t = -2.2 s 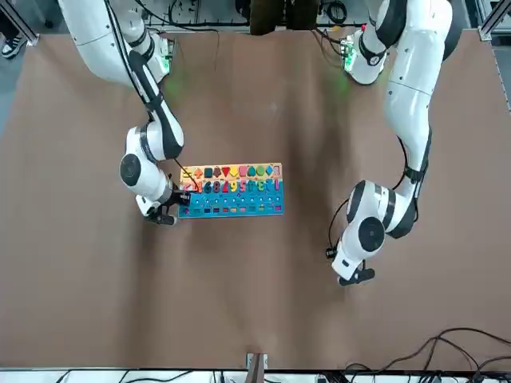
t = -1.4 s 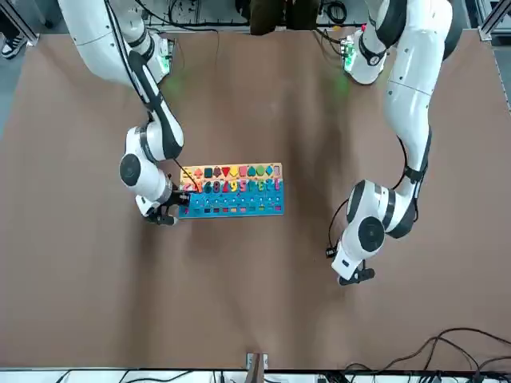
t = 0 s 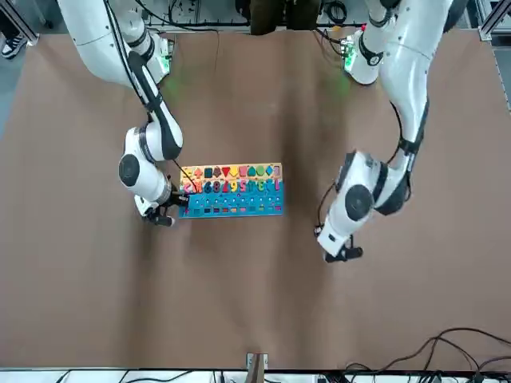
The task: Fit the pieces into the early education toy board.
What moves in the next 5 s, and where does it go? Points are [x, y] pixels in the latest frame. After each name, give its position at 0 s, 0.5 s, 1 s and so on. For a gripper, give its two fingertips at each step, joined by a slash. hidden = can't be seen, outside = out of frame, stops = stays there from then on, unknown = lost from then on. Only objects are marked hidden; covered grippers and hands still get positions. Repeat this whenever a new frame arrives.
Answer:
left gripper: [186, 204]/[186, 199] [187, 204]/[187, 199] [187, 204]/[187, 199] [187, 204]/[187, 199] [187, 204]/[187, 198] [185, 204]/[185, 197] [172, 201]/[173, 194] [143, 187]/[145, 180] [89, 156]/[93, 150] [60, 123]/[64, 117] [57, 124]/[61, 119]
right gripper: [327, 253]/[334, 253] [291, 216]/[298, 216] [277, 185]/[284, 185] [275, 178]/[282, 178] [273, 171]/[280, 171] [272, 166]/[279, 166] [273, 168]/[280, 168] [273, 169]/[280, 169] stops

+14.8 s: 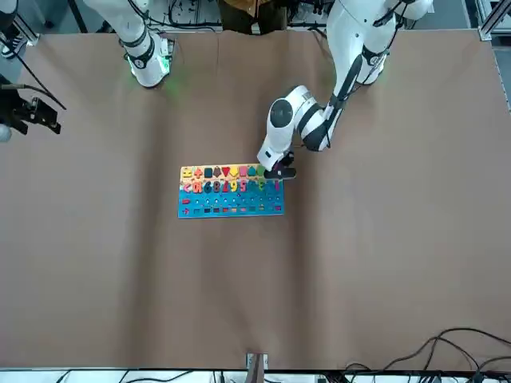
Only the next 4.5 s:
right gripper: [272, 171]/[279, 171] [272, 171]/[279, 171] [272, 171]/[279, 171] [272, 170]/[280, 170] [277, 172]/[287, 173] [311, 188]/[322, 189] [344, 190]/[360, 192] [378, 171]/[401, 172] [411, 152]/[443, 153] [431, 140]/[468, 141]

